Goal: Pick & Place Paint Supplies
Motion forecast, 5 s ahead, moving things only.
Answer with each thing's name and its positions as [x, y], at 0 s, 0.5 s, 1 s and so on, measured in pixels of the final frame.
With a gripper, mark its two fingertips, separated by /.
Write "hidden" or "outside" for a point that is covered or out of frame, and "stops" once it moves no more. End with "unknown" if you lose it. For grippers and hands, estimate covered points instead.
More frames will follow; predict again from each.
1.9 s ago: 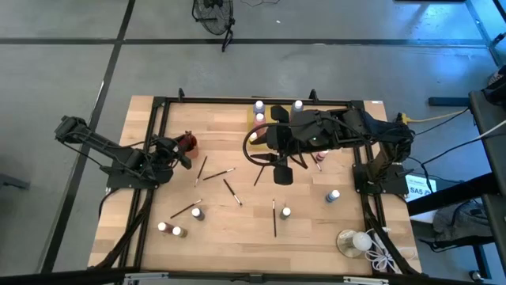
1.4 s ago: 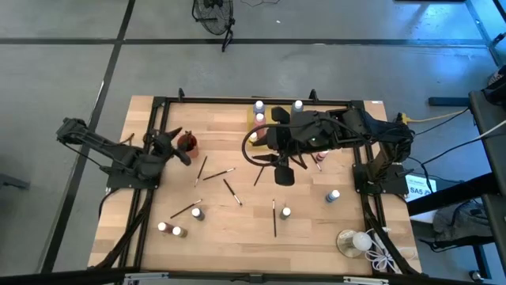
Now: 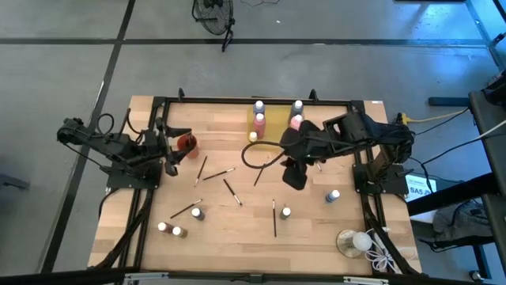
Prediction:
robot's right gripper: [282, 164]/[285, 155] [289, 136]/[295, 129] [321, 126]/[328, 121] [328, 146]/[342, 140] [320, 149]/[333, 144] [317, 153]/[330, 149] [318, 154]/[330, 149] [319, 153]/[329, 149] stops

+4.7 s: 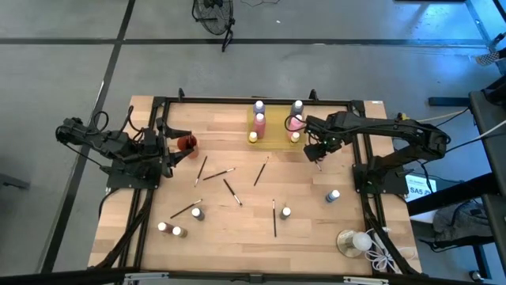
robot's right gripper: [321, 155]/[327, 152] [321, 154]/[327, 151] [311, 149]/[316, 145] [287, 137]/[291, 132] [282, 131]/[286, 126] [278, 135]/[282, 130] [276, 134]/[281, 130] [276, 136]/[279, 131] [285, 137]/[284, 131] stops

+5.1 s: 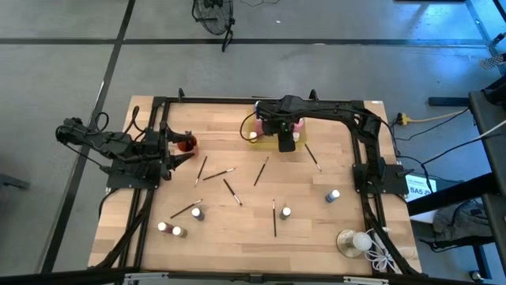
robot's right gripper: [284, 140]/[284, 135] [285, 144]/[285, 132] [288, 143]/[289, 130] [282, 137]/[282, 124] [270, 146]/[275, 135] [272, 172]/[277, 162] [289, 158]/[293, 149] [310, 156]/[319, 146] [326, 168]/[335, 159] [315, 172]/[323, 163] [317, 179]/[324, 171]

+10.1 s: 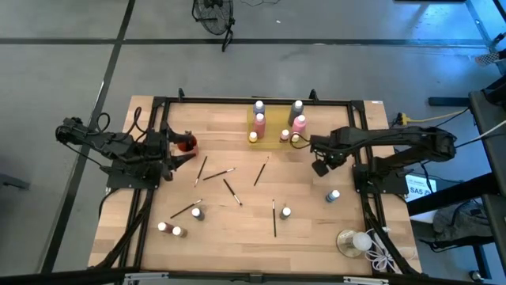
thin black paintbrush: hidden [304, 146] [278, 131] [259, 131] [253, 133] [252, 133] [252, 133] [252, 133] [250, 134] [245, 131] [206, 122]
robot's left gripper: [196, 139]/[197, 155] [193, 130]/[197, 147] [211, 126]/[216, 140] [243, 139]/[241, 147] [254, 132]/[250, 138] [260, 131]/[256, 137] [260, 129]/[257, 133] [259, 131]/[258, 132] [258, 131]/[257, 131] [250, 125]/[250, 126] [217, 116]/[217, 116]
robot's right gripper: [332, 166]/[332, 166] [317, 162]/[317, 162] [288, 146]/[288, 146] [268, 150]/[268, 150] [265, 152]/[265, 152] [264, 152]/[264, 152] [264, 152]/[264, 152] [264, 152]/[264, 152] [264, 151]/[264, 150] [262, 148]/[264, 145] [261, 155]/[260, 149]

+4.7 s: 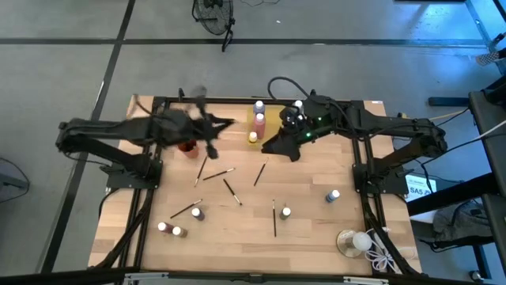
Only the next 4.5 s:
thin black paintbrush: [221, 122] [196, 123] [190, 129] [187, 134] stops
robot's left gripper: [235, 121]/[235, 121] [210, 118]/[210, 119] [189, 120]/[189, 120] [192, 132]/[193, 132] stops
robot's right gripper: [261, 151]/[262, 147] [261, 160]/[260, 153] [265, 177]/[262, 168] [264, 175]/[260, 165] [261, 161]/[258, 152] [263, 164]/[260, 155] stops

